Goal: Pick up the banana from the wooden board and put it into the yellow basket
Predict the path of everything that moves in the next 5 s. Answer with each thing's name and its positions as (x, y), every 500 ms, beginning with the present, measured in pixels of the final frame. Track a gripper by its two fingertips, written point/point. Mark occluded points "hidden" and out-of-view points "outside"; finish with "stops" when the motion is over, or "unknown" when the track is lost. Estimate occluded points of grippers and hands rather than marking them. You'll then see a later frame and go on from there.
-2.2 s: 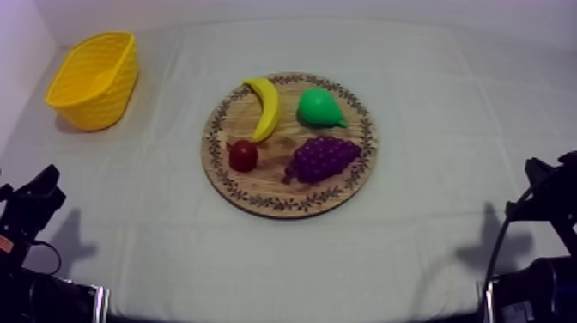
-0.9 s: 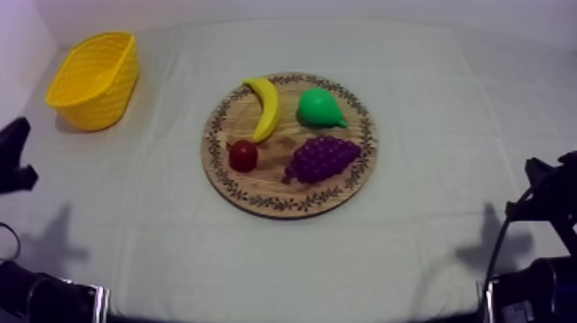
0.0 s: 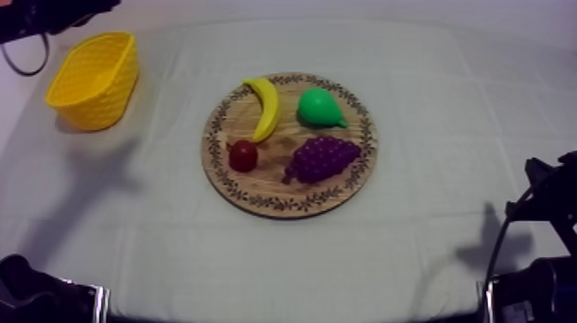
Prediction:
yellow banana: (268, 108) (268, 108) (268, 108) (268, 108) (268, 108) (268, 108) (268, 108) (268, 108) (264, 107) (250, 89) (190, 43)
robot's left gripper: outside (180, 36)/(187, 36) (156, 21)/(203, 29) (188, 32)/(249, 32) (224, 59)/(285, 57) (240, 93)/(295, 93) (244, 103)/(294, 104) (245, 108)/(289, 109) (253, 109)/(283, 110) (252, 101)/(273, 100) (190, 27)/(213, 22)

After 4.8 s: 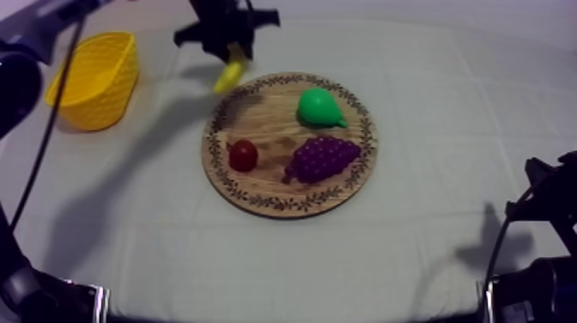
yellow banana: (234, 64) (124, 13) (55, 29) (74, 53) hidden hidden hidden hidden hidden hidden hidden
robot's left gripper: (227, 63)/(249, 60) (115, 4)/outside (49, 26)/(67, 18) (73, 49)/(91, 44) (77, 61)/(94, 56) (56, 57)/(79, 50) (20, 42)/(44, 31) outside/(19, 28) (2, 79)/(5, 77) (35, 149)/(36, 149) (53, 178)/(54, 178)

